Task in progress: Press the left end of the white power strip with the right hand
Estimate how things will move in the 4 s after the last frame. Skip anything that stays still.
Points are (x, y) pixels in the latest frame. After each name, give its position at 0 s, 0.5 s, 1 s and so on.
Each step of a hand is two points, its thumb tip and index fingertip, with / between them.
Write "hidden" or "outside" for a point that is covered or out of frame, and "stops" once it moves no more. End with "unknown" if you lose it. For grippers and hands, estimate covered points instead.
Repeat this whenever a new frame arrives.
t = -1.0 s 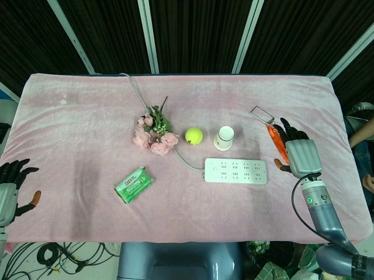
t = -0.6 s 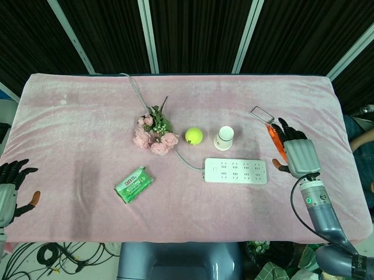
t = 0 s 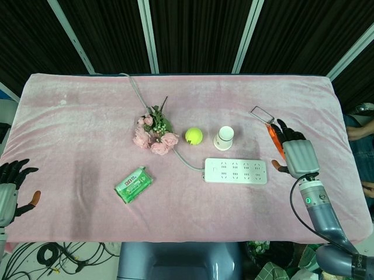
right robot hand: (272, 160)/(271, 124) (270, 177)/(261, 151) (240, 182)/(229, 164) (227, 181)/(216, 166) (226, 183)/(215, 170) (227, 183)/(216, 170) (226, 184)/(216, 170) (229, 172)/(219, 156) (267, 167)/(266, 134)

